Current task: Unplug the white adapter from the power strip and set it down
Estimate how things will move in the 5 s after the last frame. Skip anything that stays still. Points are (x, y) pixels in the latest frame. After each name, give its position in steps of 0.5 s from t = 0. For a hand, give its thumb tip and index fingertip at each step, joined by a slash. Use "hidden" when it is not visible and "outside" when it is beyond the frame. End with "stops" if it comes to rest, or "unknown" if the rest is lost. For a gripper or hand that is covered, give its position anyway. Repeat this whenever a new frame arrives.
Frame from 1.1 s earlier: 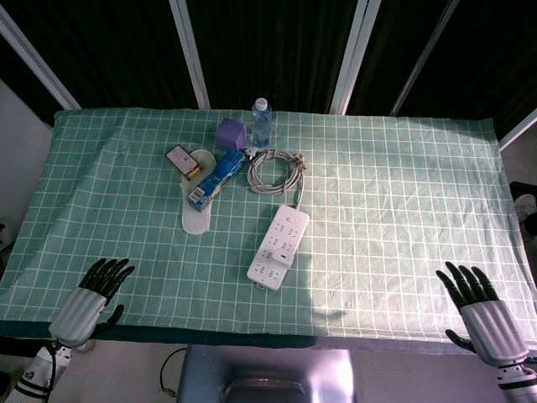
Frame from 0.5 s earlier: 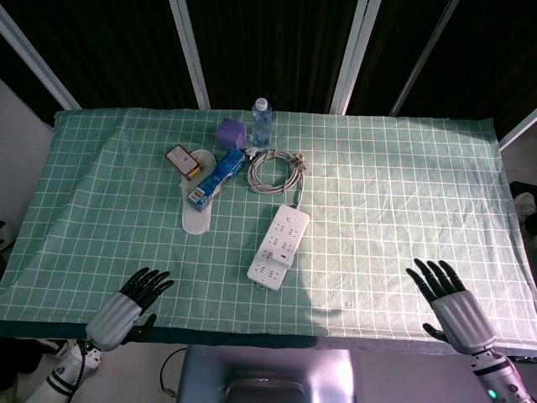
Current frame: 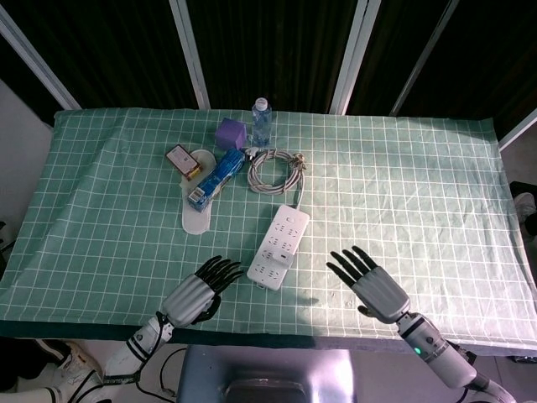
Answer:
left robot hand: (218, 296)/(243, 272) (240, 285)/(263, 263) (251, 298)/(274, 277) (252, 300)/(275, 280) (251, 302)/(274, 281) (249, 303)/(273, 283) (249, 303)/(273, 283) (250, 303)/(273, 283) (252, 303)/(275, 282) (255, 305)/(278, 283) (256, 306)/(279, 286)
right robot hand: (359, 308)/(327, 264) (329, 289)/(295, 248) (321, 285)/(289, 245) (308, 282)/(275, 245) (297, 274)/(265, 247) (289, 269)/(265, 252) (287, 267)/(266, 254) (284, 264)/(265, 254) (286, 264)/(268, 252) (291, 263)/(273, 251) (292, 261)/(273, 249)

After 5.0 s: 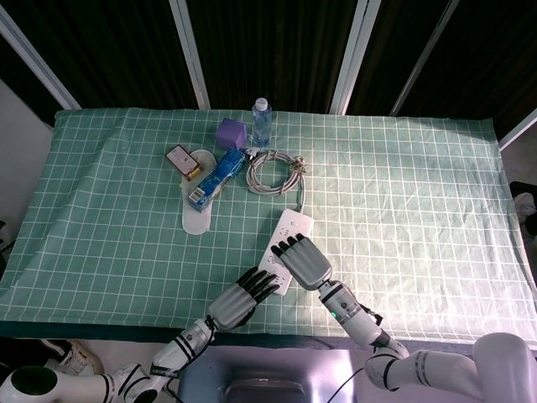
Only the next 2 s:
left robot hand: (256, 306)/(279, 286) (250, 299)/(274, 279) (240, 290)/(264, 270) (212, 285)/(236, 261) (134, 291)/(147, 257)
right robot hand: (292, 261)/(273, 249) (332, 261)/(314, 249) (357, 269)/(347, 259) (361, 277)/(342, 251) (424, 301)/(413, 249)

